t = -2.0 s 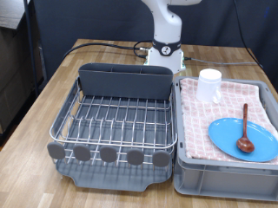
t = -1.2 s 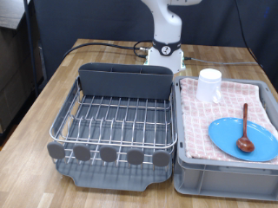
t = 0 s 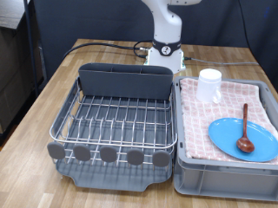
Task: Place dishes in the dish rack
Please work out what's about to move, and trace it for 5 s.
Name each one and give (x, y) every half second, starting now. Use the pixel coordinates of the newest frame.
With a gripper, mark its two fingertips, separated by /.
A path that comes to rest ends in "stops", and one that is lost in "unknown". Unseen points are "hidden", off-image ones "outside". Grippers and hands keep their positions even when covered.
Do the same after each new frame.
gripper: outside outside (244, 8)/outside (246, 28)/outside (241, 55)/(276, 59) (239, 80)/(273, 84) (237, 86)/(271, 90) (235, 99)/(267, 104) (233, 109)/(264, 115) (229, 115)/(260, 122) (227, 120)/(258, 126)

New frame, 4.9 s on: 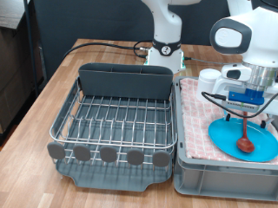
brown wooden spoon: (245, 129) (245, 129) (246, 129) (248, 128) (247, 118) (246, 104) (231, 92) (213, 81) (198, 69) (180, 56) (165, 49)
gripper: (228, 119)/(258, 125) (228, 122)/(258, 129) (239, 125)/(247, 128) (243, 126)/(247, 127) (245, 119)/(249, 120) (244, 102)/(247, 103) (229, 94)/(232, 95) (208, 79)/(211, 80) (197, 68)/(199, 70) (182, 55)/(183, 57) (166, 48)/(166, 50)

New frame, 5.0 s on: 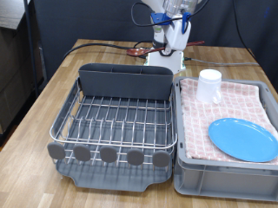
brown wooden spoon: (165, 49) (156, 45) (155, 45) (158, 46) (153, 55) (144, 65) (143, 70) (143, 73) stops
gripper: (166, 48)/(166, 50) (156, 43)/(157, 45) (156, 44)/(157, 46) (158, 45)/(159, 47) (155, 54)/(155, 55) (146, 62)/(146, 63) (143, 61)/(143, 70) (146, 58)/(147, 72) (153, 50)/(154, 63) (162, 44)/(174, 57) (171, 47)/(188, 58)

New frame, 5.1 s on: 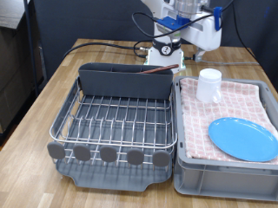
gripper: (175, 48)/(193, 59) (195, 57)/(218, 70) (207, 65)/(231, 79) (210, 70)/(236, 83) (216, 86)/(244, 93) (215, 97)/(243, 103) (212, 105)/(239, 112) (211, 111)/(237, 118) (210, 115)/(236, 121) (210, 117)/(234, 123) (218, 119)/(225, 121)

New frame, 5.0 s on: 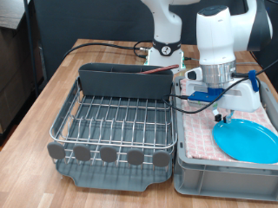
gripper: (218, 119)/(225, 121) (221, 121)/(221, 121) (221, 115)/(221, 115) (221, 103)/(221, 103) (221, 96)/(221, 96) (220, 95)/(223, 95) (217, 94)/(233, 97) (210, 101)/(239, 104) (210, 108)/(238, 112) (213, 115)/(241, 119) (213, 120)/(240, 124)

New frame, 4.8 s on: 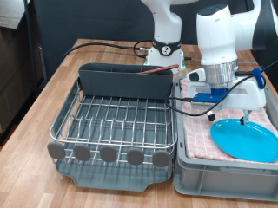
blue oval plate: (246, 141) (246, 141) (251, 141) (253, 140) (250, 136) (243, 126) (235, 114) (231, 97) (232, 72) (225, 65) (189, 55)
gripper: (213, 119)/(241, 123) (214, 121)/(240, 125) (221, 122)/(232, 124) (223, 123)/(225, 123) (222, 113)/(224, 113) (220, 98)/(221, 99) (216, 86)/(217, 86) (213, 69)/(214, 70) (218, 43)/(218, 43) (213, 34)/(214, 34) (167, 16)/(167, 17)

